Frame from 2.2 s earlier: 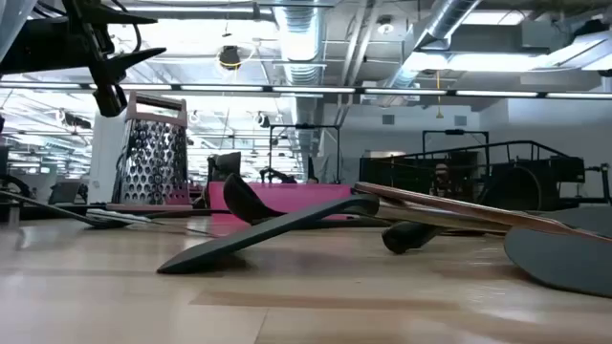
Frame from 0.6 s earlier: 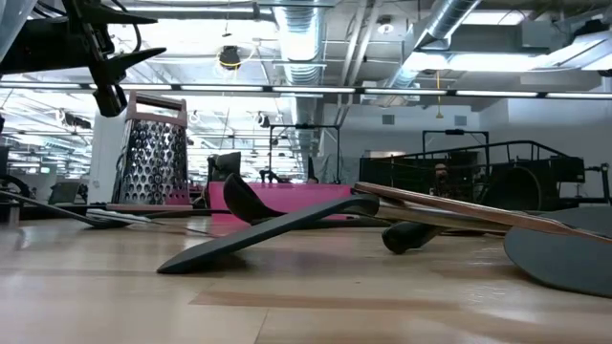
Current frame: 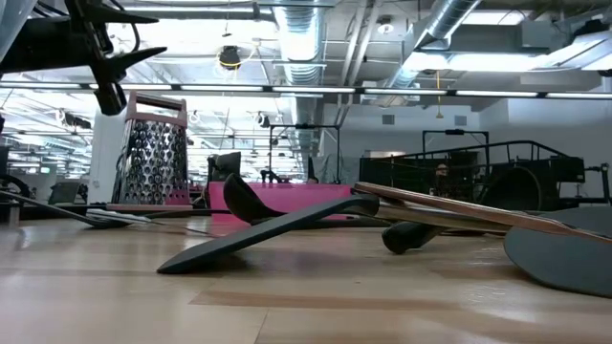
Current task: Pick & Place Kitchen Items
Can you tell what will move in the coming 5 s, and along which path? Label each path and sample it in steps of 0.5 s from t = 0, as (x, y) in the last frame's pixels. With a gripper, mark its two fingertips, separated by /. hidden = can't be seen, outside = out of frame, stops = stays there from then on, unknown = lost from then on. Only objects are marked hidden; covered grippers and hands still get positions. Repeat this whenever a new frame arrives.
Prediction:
black ladle: (464, 210) (464, 210) (464, 210) (464, 210) (464, 210) (464, 210) (464, 210) (464, 210) (473, 209) (511, 200) (504, 172)
grey spatula with steel handle: (349, 227) (349, 227) (349, 227) (349, 227) (349, 227) (349, 227) (349, 227) (349, 227) (357, 224) (389, 210) (392, 210)
grey spatula with copper handle: (531, 234) (531, 234) (531, 234) (531, 234) (531, 234) (531, 234) (531, 234) (531, 234) (529, 223) (519, 206) (512, 313)
black ladle: (301, 208) (301, 208) (301, 208) (301, 208) (301, 208) (301, 208) (301, 208) (301, 208) (307, 208) (331, 209) (335, 210)
thin copper knife: (469, 231) (469, 231) (469, 231) (469, 231) (469, 231) (469, 231) (469, 231) (469, 231) (470, 230) (474, 226) (453, 221)
robot's left gripper: (165, 37)/(159, 14) (166, 38)/(160, 15) (165, 38)/(160, 14) (165, 37)/(160, 13) (165, 35)/(159, 12) (165, 35)/(159, 12) (165, 35)/(159, 12) (166, 36)/(160, 13) (166, 39)/(161, 16) (167, 42)/(162, 19) (171, 51)/(167, 28)
robot's right gripper: outside outside outside/(475, 51) outside/(484, 43) outside/(490, 16) outside (564, 82)/(601, 100) (520, 173)/(570, 176) (510, 204)/(545, 199) (517, 205)/(520, 205) (469, 177)/(469, 177)

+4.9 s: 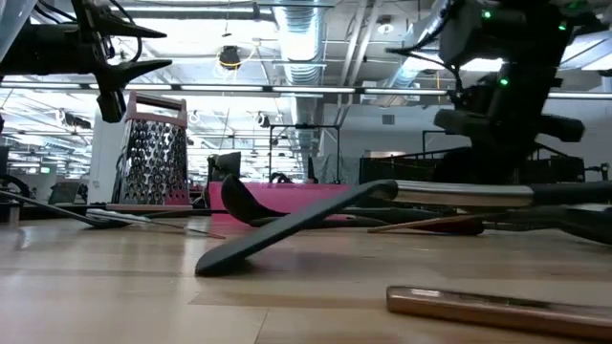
black ladle: (507, 180) (491, 140) (475, 101) (459, 62) (486, 98) (485, 133) (480, 154) (474, 172) stops
grey spatula with steel handle: (394, 208) (384, 216) (374, 224) (363, 231) stops
thin copper knife: (459, 220) (431, 225) (403, 229) (375, 234) stops
robot's left gripper: (171, 51)/(167, 28) (170, 49)/(167, 26) (170, 48)/(166, 26) (170, 48)/(166, 25) (170, 47)/(166, 25) (170, 47)/(166, 25) (170, 47)/(166, 24) (170, 46)/(166, 24) outside outside (217, 78)/(216, 54)
robot's right gripper: (481, 186)/(482, 186) (429, 129)/(430, 129) (409, 70)/(409, 69) (419, 57)/(419, 57) (449, 107)/(449, 107) (439, 145)/(439, 144) (438, 163)/(439, 162) (435, 161)/(439, 160) (422, 80)/(433, 82) (439, 21)/(449, 31) outside/(482, 6)

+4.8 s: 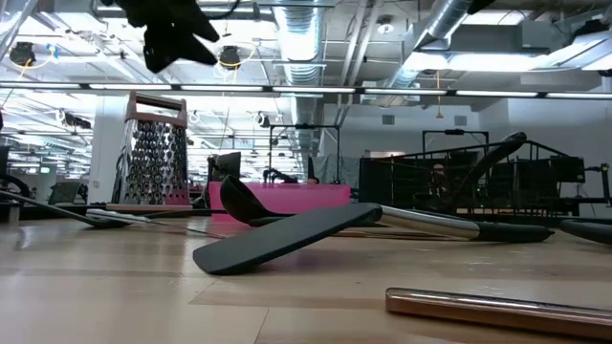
knife with pale handle: (151, 223) (151, 223) (151, 223) (151, 220) (150, 213) (149, 207) (167, 162) (227, 88) (258, 100) (267, 161) (269, 176)
robot's left gripper: (216, 52)/(218, 32) (197, 130)/(188, 116) (170, 176)/(148, 172) (152, 205)/(127, 206) (139, 230)/(119, 231) (132, 222)/(131, 222) (180, 153)/(180, 152) (238, 46)/(238, 45) (275, 98)/(275, 97) (273, 157)/(274, 157) (271, 180)/(271, 180)
robot's right gripper: outside/(469, 13) outside outside outside stops

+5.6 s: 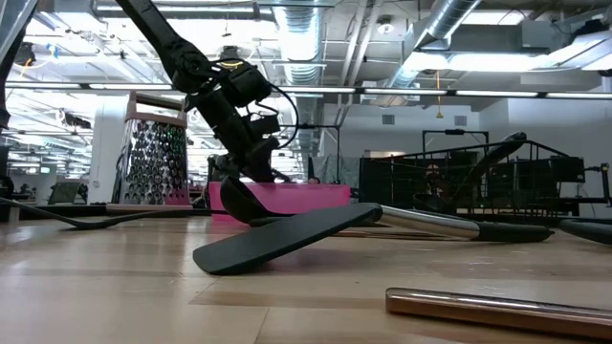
black slotted spatula: (107, 217) (107, 217) (107, 217) (107, 217) (107, 217) (107, 214) (109, 200) (134, 131) hidden hidden hidden
robot's left gripper: (271, 182)/(273, 182) (271, 135)/(282, 131) (205, 108)/(215, 97) (171, 182)/(179, 179) (160, 217)/(166, 218) (161, 219)/(163, 219) (166, 213)/(167, 212) (192, 131)/(194, 128) outside outside outside

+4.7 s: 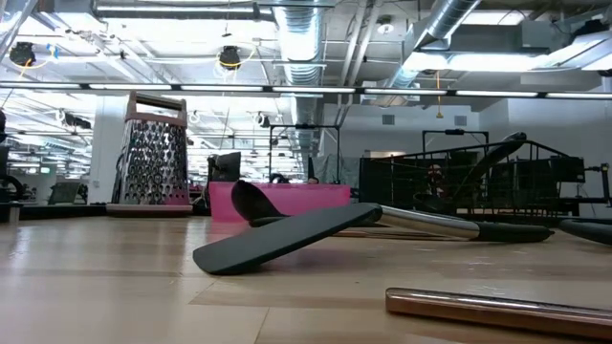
black slotted spatula: hidden hidden hidden hidden hidden (34, 21) (27, 50) (27, 48) (42, 34) hidden hidden
robot's left gripper: outside outside outside outside outside outside outside (3, 8)/outside outside outside outside
robot's right gripper: outside outside outside outside outside outside/(468, 0) outside/(467, 4) outside/(465, 8) outside/(465, 8) (446, 39)/(447, 51) (415, 87)/(399, 98)

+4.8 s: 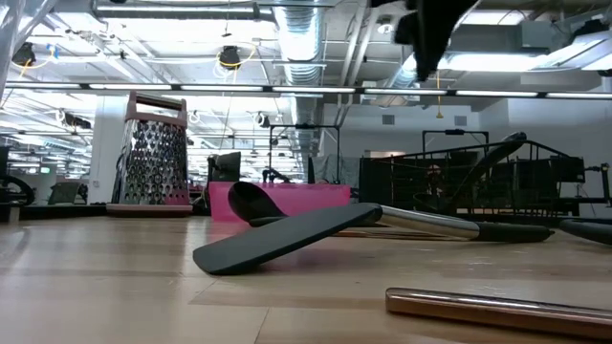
grey spatula with steel handle: (363, 231) (363, 231) (363, 231) (363, 231) (369, 225) (354, 154) (339, 69) hidden hidden hidden hidden
robot's right gripper: (430, 72)/(419, 81) (459, 163)/(440, 168) (474, 207)/(444, 209) (505, 253)/(464, 245) (485, 250)/(474, 248) (433, 174)/(427, 175) (397, 46)/(395, 53) outside outside outside outside

